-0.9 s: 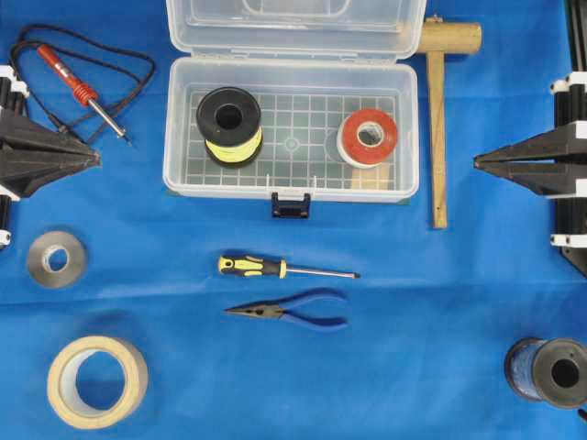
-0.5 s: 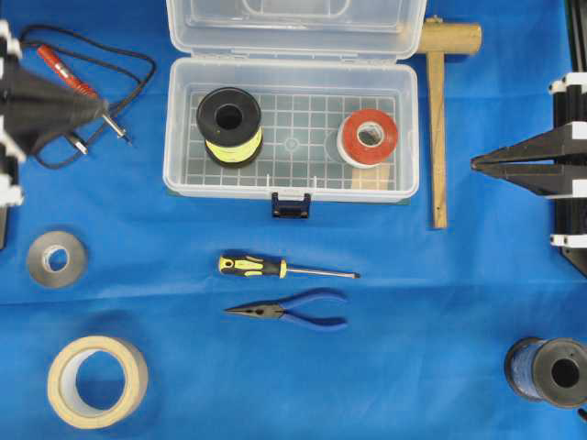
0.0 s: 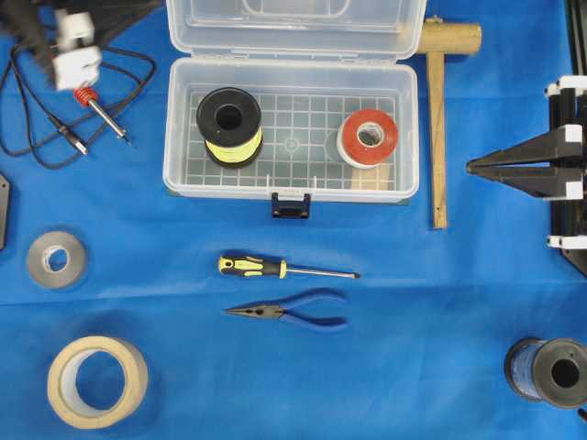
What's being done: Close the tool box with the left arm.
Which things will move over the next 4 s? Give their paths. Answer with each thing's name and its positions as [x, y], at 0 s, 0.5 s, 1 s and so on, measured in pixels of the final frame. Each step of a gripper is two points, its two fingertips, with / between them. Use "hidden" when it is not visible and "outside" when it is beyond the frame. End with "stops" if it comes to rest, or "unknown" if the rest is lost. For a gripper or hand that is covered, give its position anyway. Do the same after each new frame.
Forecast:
clear plastic toolbox lid: [295, 24] [295, 24] [295, 24] [296, 25] [303, 27] [303, 62] [296, 97] [293, 112] [293, 112]
robot's left gripper: outside/[173, 2] outside outside outside outside/[242, 21] [211, 97]/[219, 165] [182, 175]/[178, 247] [99, 133]/[83, 219] [72, 147]/[59, 223]
robot's right gripper: [488, 179]/[487, 168] [480, 183]/[479, 172] stops

